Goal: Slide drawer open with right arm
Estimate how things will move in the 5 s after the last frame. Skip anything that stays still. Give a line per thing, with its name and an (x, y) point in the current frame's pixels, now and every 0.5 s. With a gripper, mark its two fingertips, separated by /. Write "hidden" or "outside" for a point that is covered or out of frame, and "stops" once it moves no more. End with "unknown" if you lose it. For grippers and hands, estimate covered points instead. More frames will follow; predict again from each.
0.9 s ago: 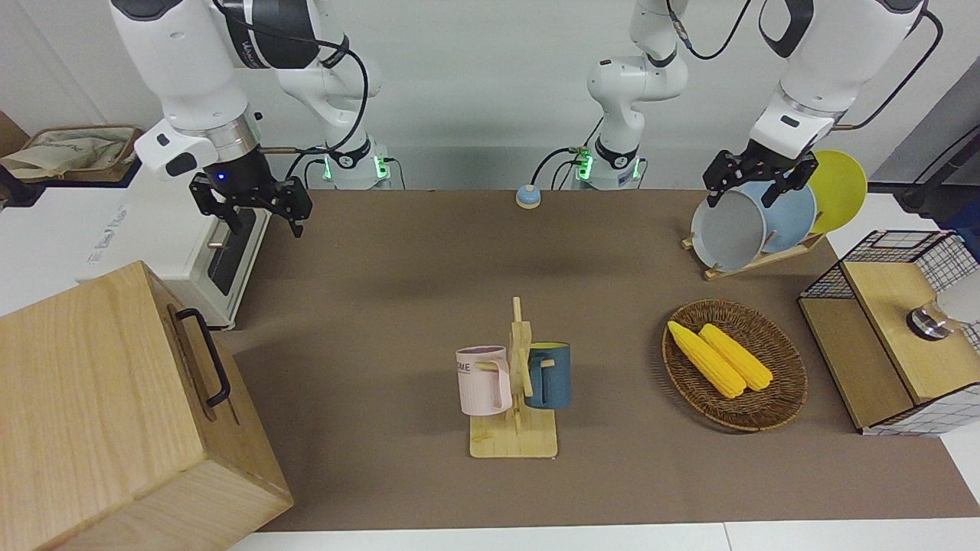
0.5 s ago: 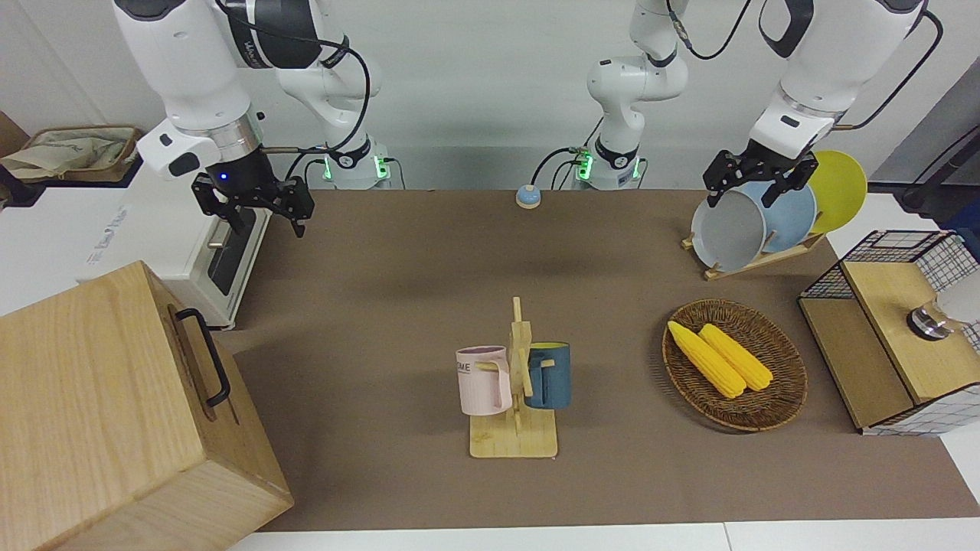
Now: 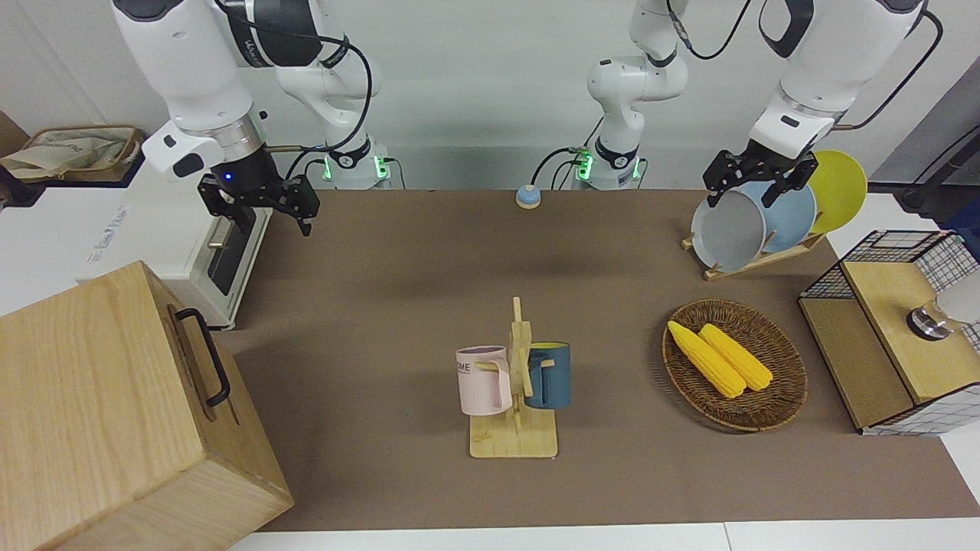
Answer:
wooden drawer with black handle: (122, 413) (122, 413) (122, 413) (122, 413) (122, 413) (122, 413) (122, 413) (122, 413) (122, 413) (146, 402) (185, 384)
robot's right gripper: (251, 231)/(306, 232) (252, 229)/(310, 231) (235, 229)/(296, 238) (241, 236)/(298, 251) (230, 267)/(280, 284) (230, 296)/(269, 317) (214, 320)/(244, 344) (193, 342)/(221, 363) (197, 355)/(208, 363) (202, 358)/(208, 362) (243, 338)/(247, 343)

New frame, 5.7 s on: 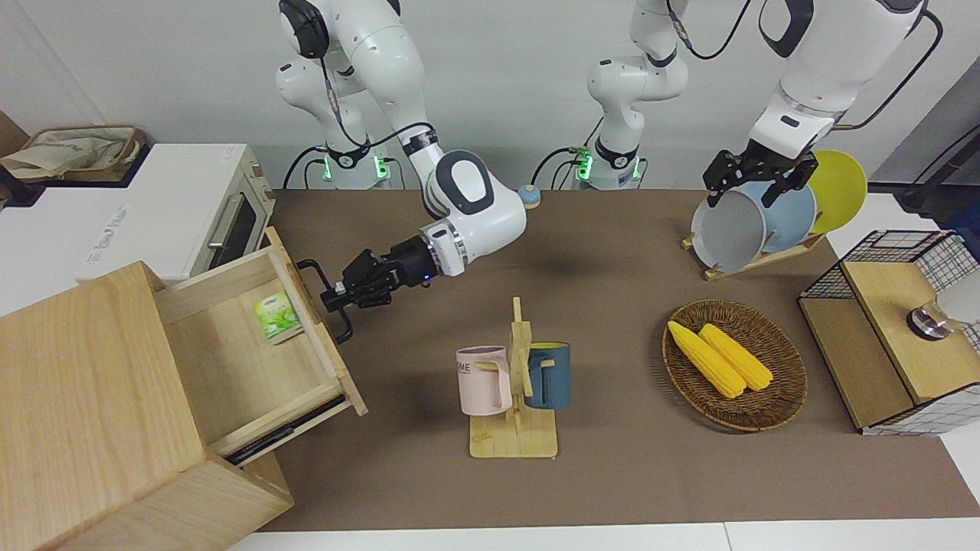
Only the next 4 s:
wooden drawer with black handle: (237, 360) (272, 342) stops
small green box: (277, 317) (318, 299) stops
robot's right gripper: (322, 301)/(325, 306) (369, 280)/(371, 285) (374, 277)/(376, 283) (382, 270)/(391, 290) (387, 264)/(399, 290) (406, 245)/(434, 269) (375, 209)/(423, 226) (320, 198)/(378, 202) (274, 215)/(332, 213)

